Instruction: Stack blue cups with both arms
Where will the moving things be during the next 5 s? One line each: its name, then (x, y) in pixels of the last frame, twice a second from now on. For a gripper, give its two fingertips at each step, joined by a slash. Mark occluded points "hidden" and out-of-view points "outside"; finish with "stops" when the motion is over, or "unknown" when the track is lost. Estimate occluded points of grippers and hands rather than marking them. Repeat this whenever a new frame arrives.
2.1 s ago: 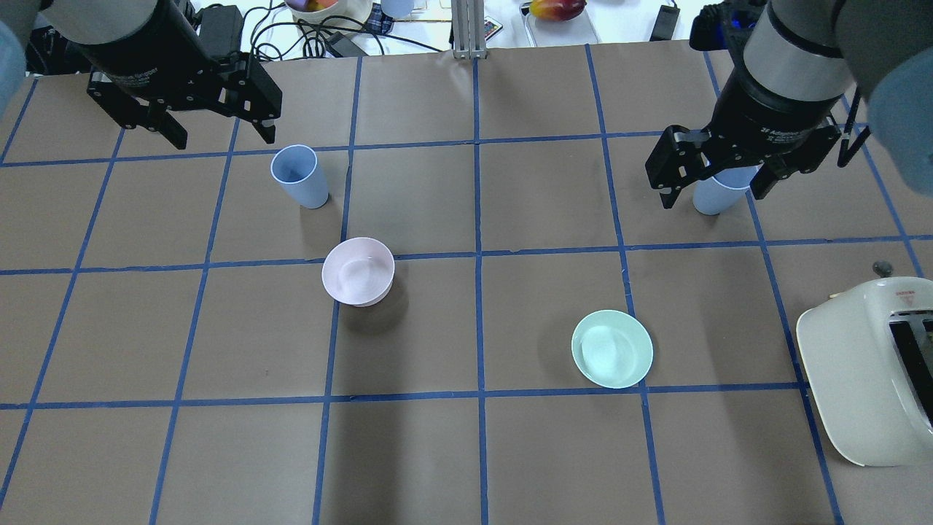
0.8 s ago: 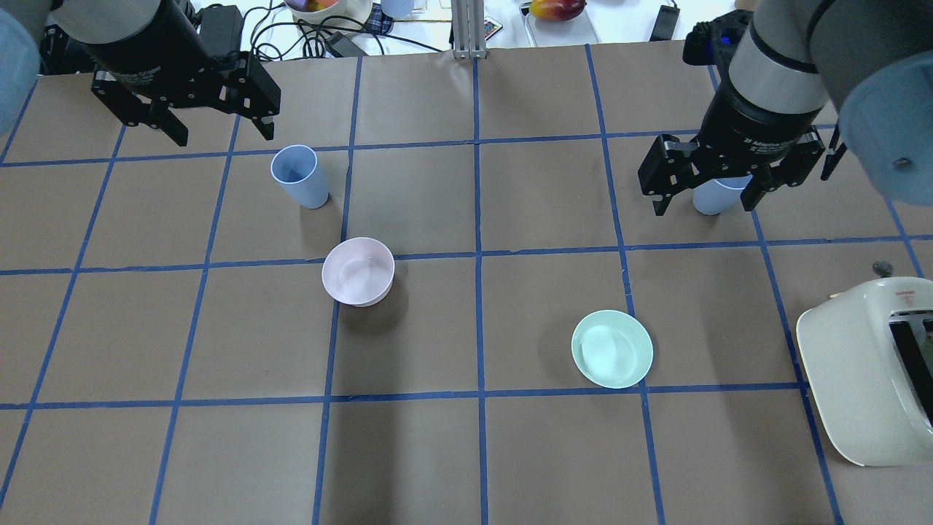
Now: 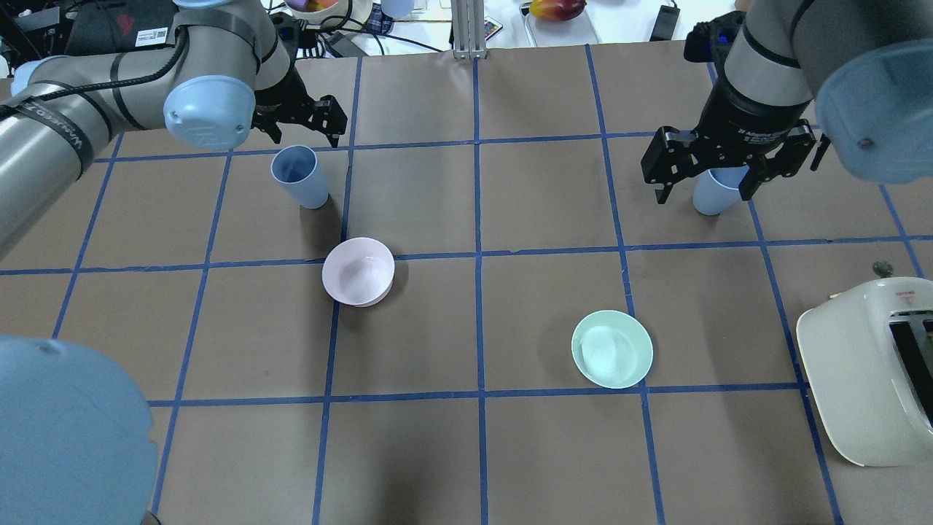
blue cup: (300, 176) (300, 176) (299, 173) (297, 168) (297, 171) (356, 189) (441, 221) (467, 250) (479, 282) (465, 334) (473, 338)
blue cup: (725, 182) (725, 182) (725, 182) (725, 182) (725, 182) (725, 182) (731, 175) (727, 168) (720, 162) (711, 161) (710, 163)
robot's left gripper: (281, 138)/(334, 141) (295, 154)/(342, 158) (312, 164)/(330, 166) (316, 157)/(318, 157) (315, 157)/(318, 157) (381, 174)/(383, 173) (465, 202)/(467, 201) (493, 218)/(495, 218) (501, 266)/(503, 265) (488, 313)/(490, 313) (496, 318)/(498, 318)
robot's right gripper: (663, 198)/(739, 195) (711, 170)/(780, 167) (732, 156)/(791, 146) (739, 154)/(793, 146) (729, 169)/(779, 162) (738, 178)/(760, 175) (751, 171)/(754, 171) (752, 159)/(755, 159) (743, 157)/(745, 157) (734, 156)/(737, 155) (731, 159)/(734, 159)

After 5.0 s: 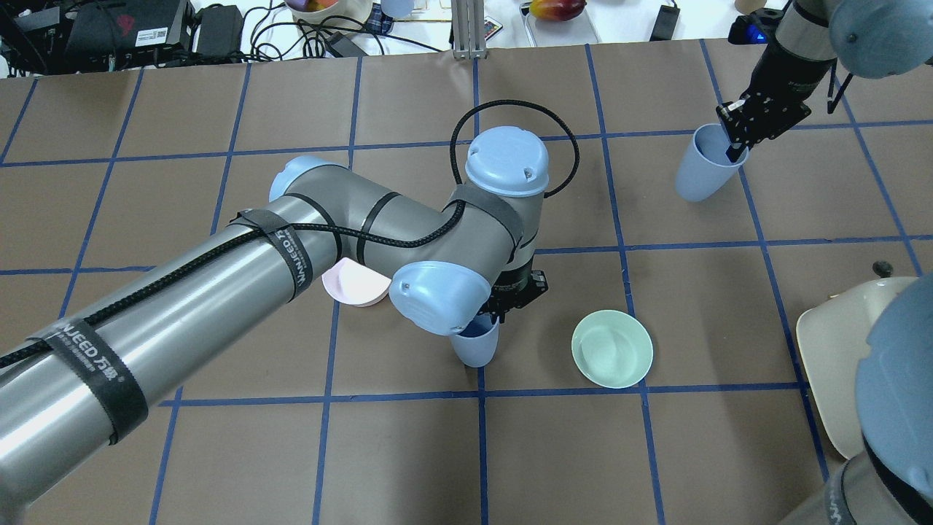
blue cup: (474, 338) (493, 340) stops
blue cup: (710, 163) (709, 166) (694, 172) (656, 187) (598, 213) (557, 253) (515, 293) (496, 315) (493, 322) (491, 330) (491, 333)
robot's left gripper: (496, 318)/(499, 318) (467, 292)/(512, 283) (370, 192)/(434, 178) (267, 119)/(336, 117) (229, 130)/(304, 130) (214, 150)/(291, 150) (207, 152)/(286, 152) (200, 153)/(279, 153) (200, 153)/(279, 154) (201, 153)/(280, 153) (199, 169)/(279, 170)
robot's right gripper: (731, 159)/(734, 159) (731, 162)/(734, 162) (728, 167)/(730, 166) (677, 186)/(681, 186) (593, 232)/(596, 232) (539, 284)/(542, 284) (527, 303)/(530, 302) (521, 308)/(525, 308) (515, 305)/(526, 304) (498, 277)/(556, 274) (549, 205)/(619, 202)

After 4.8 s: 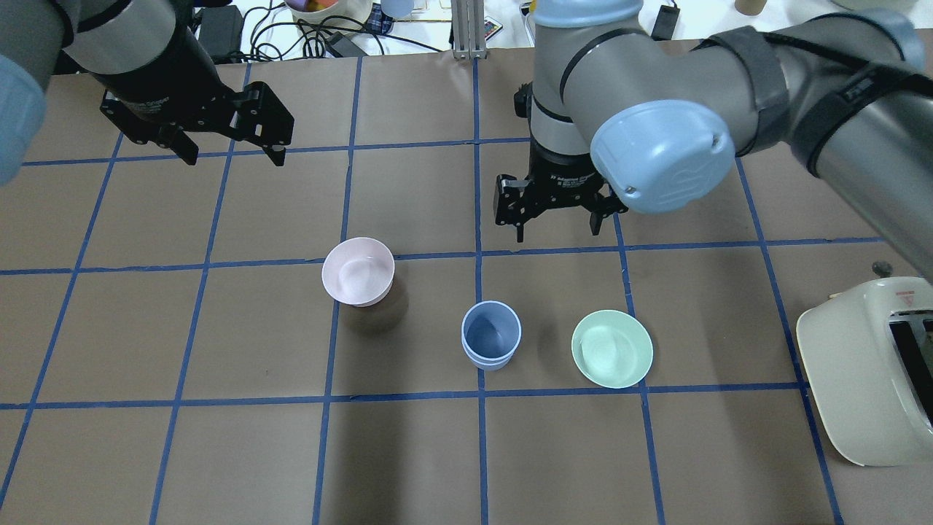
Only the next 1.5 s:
robot's right gripper: (523, 237)/(590, 232) (584, 182)/(657, 183) (631, 177)/(712, 181) (655, 181)/(737, 185)

